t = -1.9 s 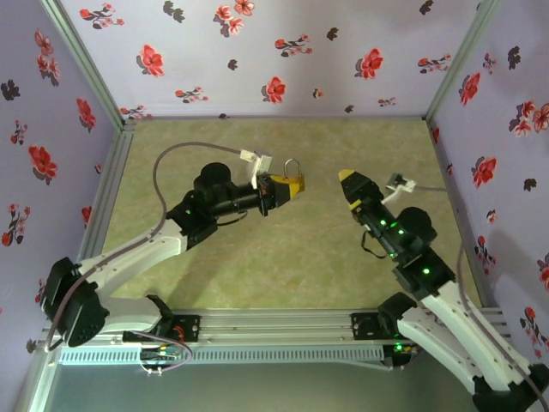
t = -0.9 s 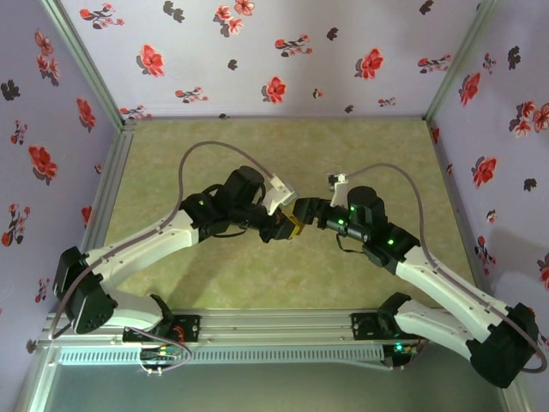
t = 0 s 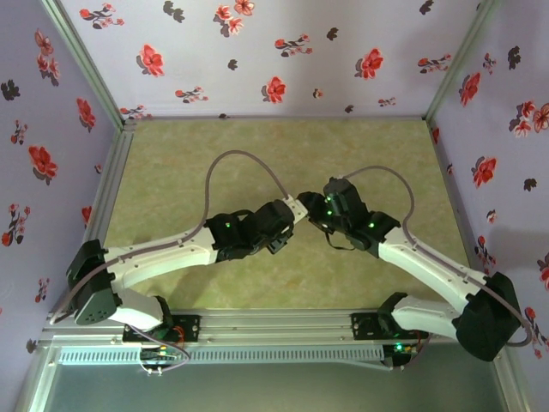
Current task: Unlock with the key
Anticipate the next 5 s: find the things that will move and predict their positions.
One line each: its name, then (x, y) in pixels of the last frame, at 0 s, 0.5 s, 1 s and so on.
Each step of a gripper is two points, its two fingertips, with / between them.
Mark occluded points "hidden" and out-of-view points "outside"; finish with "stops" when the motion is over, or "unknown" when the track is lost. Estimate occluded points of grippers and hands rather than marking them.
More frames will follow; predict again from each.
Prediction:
robot's left gripper: (282, 219)/(284, 222) (241, 229)/(244, 231) (224, 231)/(226, 233) (233, 229)/(246, 238) (224, 212)/(246, 215) (204, 187)/(235, 188) (214, 193)/(243, 197) (223, 193)/(250, 197) (228, 193)/(254, 197) stops
robot's right gripper: (298, 203)/(310, 211) (334, 205)/(352, 222) (338, 216)/(357, 232) (342, 220)/(360, 236) (343, 224)/(363, 239) (355, 230)/(380, 245) (373, 215)/(402, 231) (419, 236)/(435, 257) (424, 253)/(434, 266) (428, 267)/(435, 277) (430, 265)/(434, 271)

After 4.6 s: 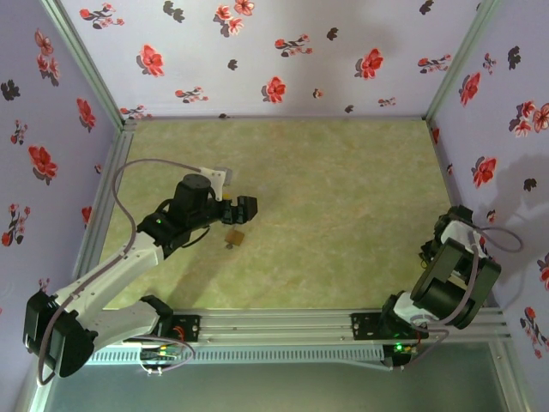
silver keys on a ring: (423, 260) hidden hidden hidden (325, 187) (325, 188) (324, 189) stops
robot's left gripper: (229, 197)/(255, 201) (230, 197)/(255, 201) (256, 199)/(274, 195) (303, 184)/(311, 171) (310, 181)/(317, 172) (317, 182)/(321, 178) (320, 182)/(320, 181) (319, 185)/(319, 185) stops
robot's right gripper: (429, 266)/(435, 275) (431, 266)/(432, 268) (393, 221)/(393, 221) (339, 192)/(339, 192) (333, 190)/(333, 190) (332, 190)/(332, 190) (329, 192)/(329, 192) (328, 188)/(331, 196) (325, 196)/(331, 204) (321, 199)/(327, 203) (319, 196)/(324, 198)

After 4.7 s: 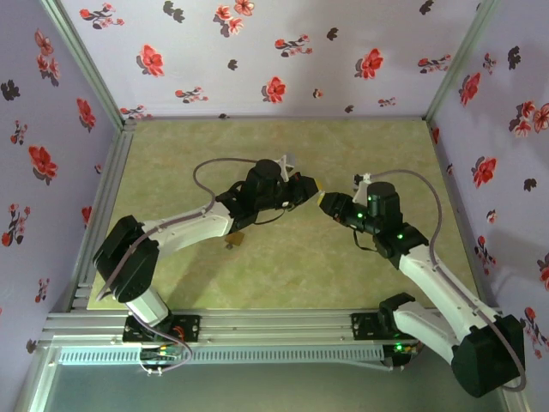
silver keys on a ring: (322, 191) (320, 191) (319, 191) (315, 194) (311, 197) (296, 204) (294, 202) (294, 202) stops
robot's left gripper: (320, 188)/(320, 187) (319, 188)/(320, 188) (319, 188)/(319, 187) (277, 173)/(287, 163) (243, 190)/(257, 181) (272, 199)/(284, 196) (297, 203)/(304, 203) (293, 198)/(299, 196) (295, 196)/(296, 196) stops
robot's right gripper: (320, 199)/(326, 203) (319, 195)/(322, 197) (319, 197)/(319, 197) (320, 203)/(321, 203) (311, 204)/(311, 204) (298, 212)/(299, 212) (294, 208)/(294, 208) (293, 211)/(293, 211) (292, 212)/(292, 212) (294, 207)/(297, 210) (292, 203)/(294, 207)

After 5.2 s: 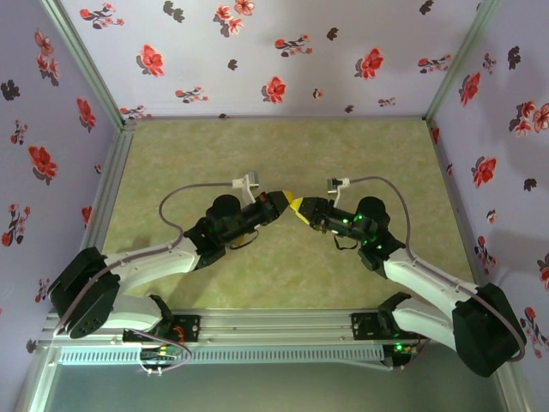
red padlock: hidden hidden hidden hidden (128, 262) (128, 262) (128, 262) (139, 253) (177, 228) (219, 216) (234, 214)
silver keys on a ring: (291, 204) (290, 203) (294, 207) (301, 215) (302, 220) (303, 223) (303, 223) (303, 223) (293, 221) (271, 220) (258, 225)
robot's left gripper: (292, 195)/(292, 195) (292, 192)/(292, 192) (274, 197)/(283, 189) (180, 227)/(201, 205) (137, 262)/(150, 231) (126, 267)/(133, 237) (130, 270)/(135, 250) (133, 267)/(135, 256) (183, 228)/(185, 217) (229, 220)/(232, 209) (240, 219)/(242, 209)
robot's right gripper: (292, 204)/(293, 206) (293, 205)/(293, 205) (296, 208)/(296, 208) (305, 221)/(305, 221) (306, 224)/(306, 224) (307, 227)/(307, 227) (307, 227)/(307, 227) (308, 227)/(308, 227) (302, 223)/(302, 223) (271, 224)/(271, 224) (260, 230)/(260, 230)

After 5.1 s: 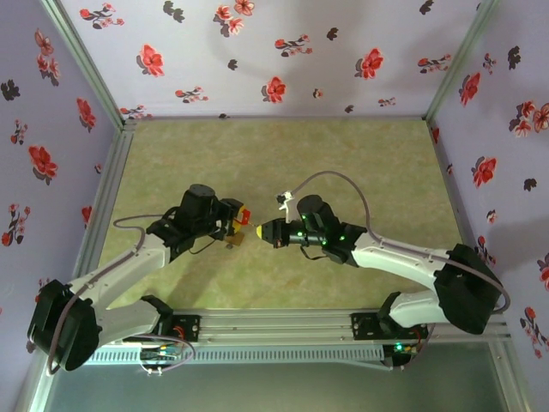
red padlock: (238, 214) (240, 214) (241, 214) (244, 213) (247, 210) (256, 204) (264, 187) (265, 189) (273, 206) (286, 218) hidden
silver keys on a ring: (255, 227) (253, 225) (253, 225) (256, 222) (256, 221) (264, 213) (272, 199) (274, 204) (272, 226) hidden hidden
robot's left gripper: (241, 219)/(244, 208) (243, 219)/(246, 208) (244, 218)/(246, 208) (246, 218)/(248, 207) (247, 216)/(252, 206) (257, 209)/(263, 200) (266, 190)/(270, 183) (266, 192)/(271, 186) (269, 198)/(279, 198) (282, 217)/(291, 224) (288, 223)/(296, 231)
robot's right gripper: (259, 230)/(259, 230) (257, 228)/(257, 228) (258, 227)/(258, 227) (261, 224)/(261, 224) (259, 223)/(259, 223) (265, 215)/(265, 215) (274, 198)/(274, 198) (285, 190)/(284, 200) (312, 195)/(322, 203) (300, 206)/(308, 210) (301, 211)/(301, 211)

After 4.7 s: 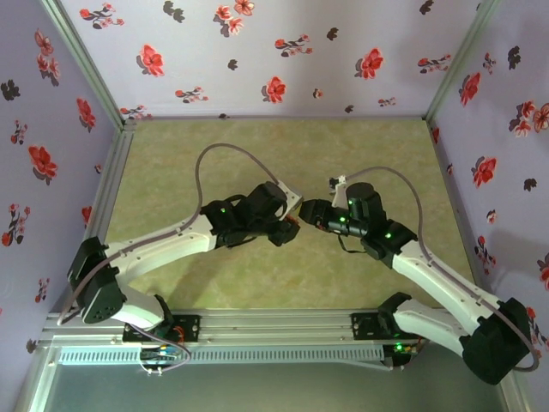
red padlock: (290, 221) hidden hidden hidden hidden hidden hidden hidden hidden hidden (255, 243)
robot's left gripper: (286, 220)/(295, 227) (289, 225)/(298, 232) (285, 229)/(294, 237) (283, 231)/(292, 239) (286, 235)/(294, 243) (284, 239)/(292, 247) (285, 242)/(293, 251) (283, 241)/(291, 250) (280, 236)/(289, 244) (251, 232)/(261, 237) (248, 236)/(258, 241)
robot's right gripper: (298, 209)/(304, 212) (305, 212)/(305, 212) (314, 207)/(326, 217) (321, 214)/(328, 220) (313, 216)/(317, 219) (304, 211)/(304, 211) (298, 216)/(298, 216) (303, 218)/(304, 220) (310, 221)/(316, 227) (311, 223)/(318, 229) (317, 225)/(324, 232)

